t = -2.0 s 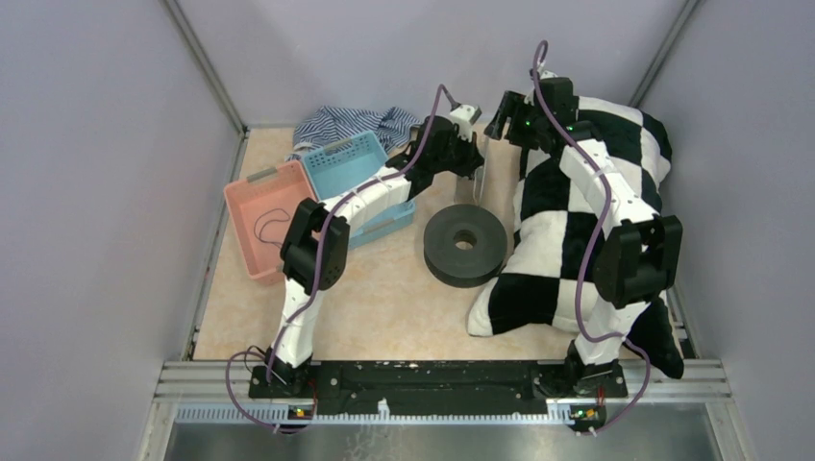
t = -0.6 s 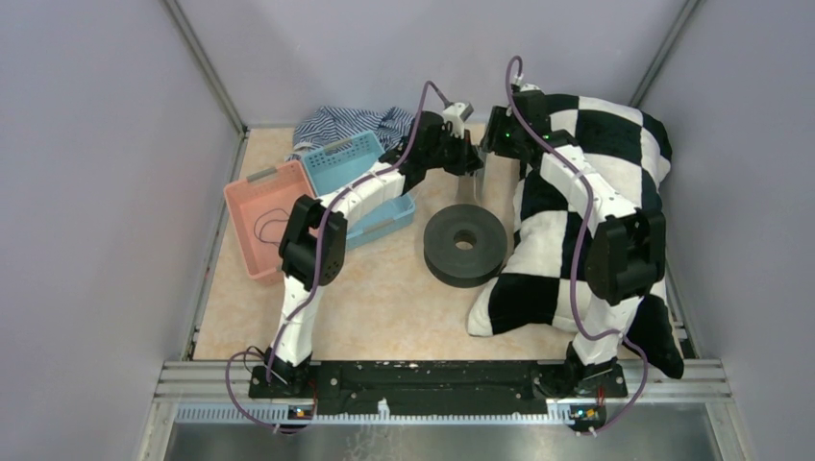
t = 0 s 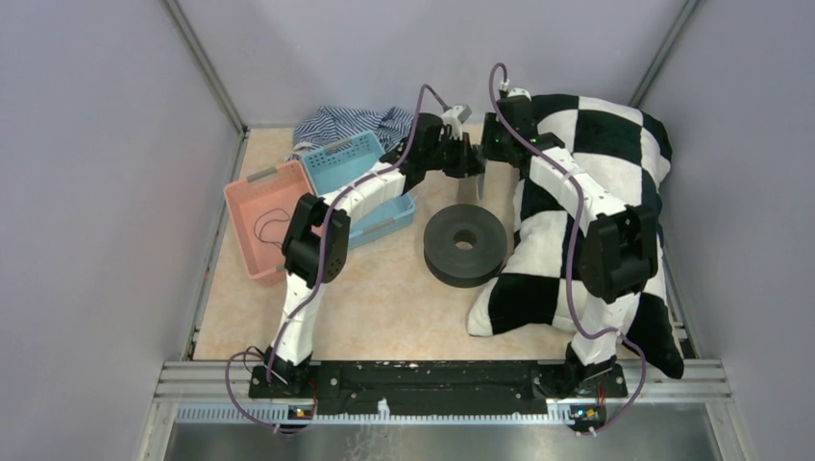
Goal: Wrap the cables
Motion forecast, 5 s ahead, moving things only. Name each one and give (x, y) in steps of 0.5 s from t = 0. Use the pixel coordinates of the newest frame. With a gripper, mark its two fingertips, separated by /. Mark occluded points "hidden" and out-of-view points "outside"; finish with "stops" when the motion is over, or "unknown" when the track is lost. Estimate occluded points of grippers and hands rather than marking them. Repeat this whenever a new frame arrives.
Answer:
light grey spool: (471, 167) (473, 165) (474, 163) (474, 163) (472, 163) (471, 163) (469, 162) (471, 155) (472, 129) (474, 109) (475, 114)
thin white cable: (476, 181) (477, 181) (478, 181) (478, 181) (477, 181) (476, 180) (473, 177) (476, 166) (481, 141) (486, 122) (486, 127)
robot's left gripper: (484, 170)/(484, 170) (485, 169)/(485, 169) (485, 172)/(485, 172) (485, 171)/(485, 171) (479, 177)/(494, 181) (460, 186)/(476, 193) (444, 193)/(459, 205) (418, 181)/(440, 193) (396, 184)/(424, 188) (372, 203)/(399, 208) (396, 201)/(419, 213)
robot's right gripper: (480, 150)/(492, 151) (483, 155)/(490, 156) (485, 159)/(490, 159) (488, 159)/(488, 159) (492, 160)/(493, 160) (487, 161)/(487, 161) (486, 160)/(487, 160) (488, 159)/(489, 159) (491, 103)/(492, 103) (500, 97)/(501, 97) (499, 100)/(500, 100)

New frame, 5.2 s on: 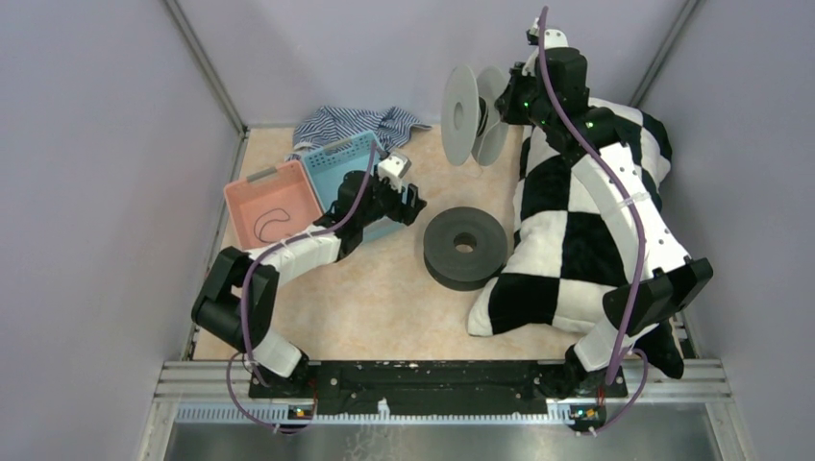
light grey spool: (475, 116) (475, 116) (472, 116) (472, 112) (476, 112) (478, 112) (475, 161) (472, 183) (462, 182) (461, 158) (465, 137)
thin white cable: (486, 129) (486, 129) (485, 129) (486, 125) (490, 127) (492, 127) (494, 164) (489, 181) (473, 174) (464, 154) (451, 168)
robot's left gripper: (405, 189)/(425, 202) (413, 184)/(427, 195) (420, 182)/(420, 182) (407, 166)/(407, 166) (405, 171)/(425, 186) (415, 181)/(415, 181) (405, 147)/(405, 147) (414, 104)/(414, 104) (428, 92)/(428, 92) (459, 106)/(459, 106) (457, 124)/(457, 124)
robot's right gripper: (499, 102)/(500, 102) (500, 101)/(501, 101) (498, 102)/(499, 102) (502, 96)/(503, 96) (505, 100)/(506, 100) (507, 100)/(507, 100) (500, 143)/(501, 142) (495, 172)/(496, 172) (482, 167)/(483, 167) (479, 142)/(480, 142) (487, 124)/(487, 124)

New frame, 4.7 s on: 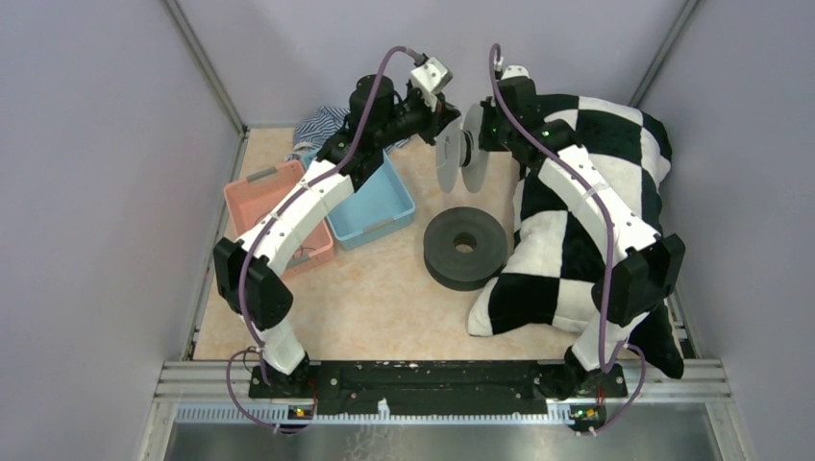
light grey spool: (462, 148) (466, 133) (472, 135) (477, 115) (483, 81) (481, 86) (478, 89) (477, 88) (478, 90) (483, 98) (482, 116)
thin white cable: (463, 148) (445, 178) (454, 189) (468, 152) (469, 131) (469, 135) (471, 137) (471, 138) (472, 136) (473, 132) (452, 114)
robot's left gripper: (460, 112)/(460, 112) (456, 130)/(456, 130) (460, 159)/(461, 160) (444, 154)/(461, 173) (423, 181)/(443, 196) (441, 186)/(457, 205) (452, 187)/(466, 204) (463, 193)/(476, 209) (469, 199)/(476, 208) (456, 178)/(456, 178) (438, 95)/(438, 95)
robot's right gripper: (482, 136)/(483, 136) (489, 123)/(490, 123) (492, 117)/(493, 118) (500, 100)/(501, 100) (512, 56)/(513, 56) (509, 67)/(509, 67) (506, 67)/(506, 67) (505, 64)/(506, 64) (506, 64)/(506, 64) (515, 68)/(516, 68) (510, 94)/(511, 94)

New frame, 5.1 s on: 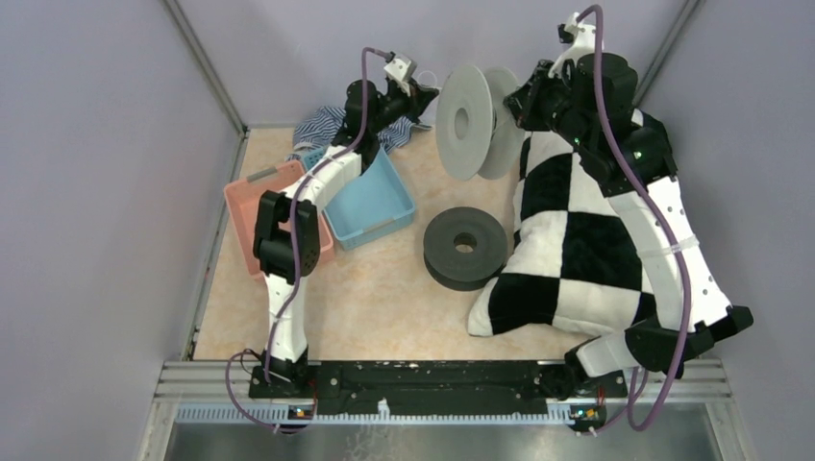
light grey spool: (480, 122) (480, 136) (477, 146) (479, 137) (485, 130) (492, 119) (497, 98) (502, 83) stops
thin white cable: (443, 107) (456, 120) (472, 135) (477, 145) (472, 159) (475, 157) (488, 130) (499, 110) stops
robot's left gripper: (437, 91)/(437, 91) (439, 85)/(439, 85) (483, 98)/(483, 98) (491, 113)/(491, 113) (478, 140)/(478, 140) (469, 167)/(481, 174) (447, 179)/(464, 188) (446, 194)/(467, 213) (463, 191)/(478, 197) (459, 187)/(466, 176) (466, 170)/(470, 157)
robot's right gripper: (509, 98)/(510, 98) (509, 114)/(509, 114) (492, 129)/(492, 129) (501, 115)/(502, 115) (512, 105)/(513, 105) (515, 106)/(515, 106) (521, 89)/(522, 89) (534, 63)/(535, 63) stops

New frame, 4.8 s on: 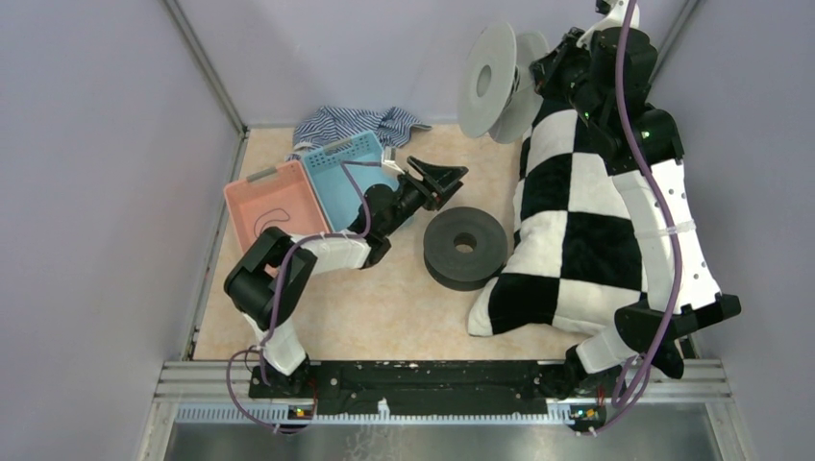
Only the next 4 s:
light grey spool: (503, 82) (502, 83) (501, 89) (498, 97) (497, 96) (495, 93) (489, 98) (461, 141) (466, 130)
thin white cable: (499, 110) (498, 111) (484, 111) (467, 108) (474, 109) (479, 107) (442, 65) (439, 64) (457, 90)
robot's left gripper: (461, 181)/(466, 168) (473, 165)/(476, 155) (452, 152)/(452, 152) (437, 104)/(437, 104) (438, 145)/(438, 145) (451, 121)/(451, 121) (426, 74)/(426, 74) (415, 28)/(415, 28) (435, 54)/(435, 54)
robot's right gripper: (536, 64)/(536, 64) (535, 64)/(536, 64) (530, 72)/(530, 72) (533, 74)/(534, 74) (532, 74)/(533, 74) (530, 72)/(531, 72) (525, 74)/(526, 74) (490, 105)/(491, 105) (483, 114)/(484, 114)

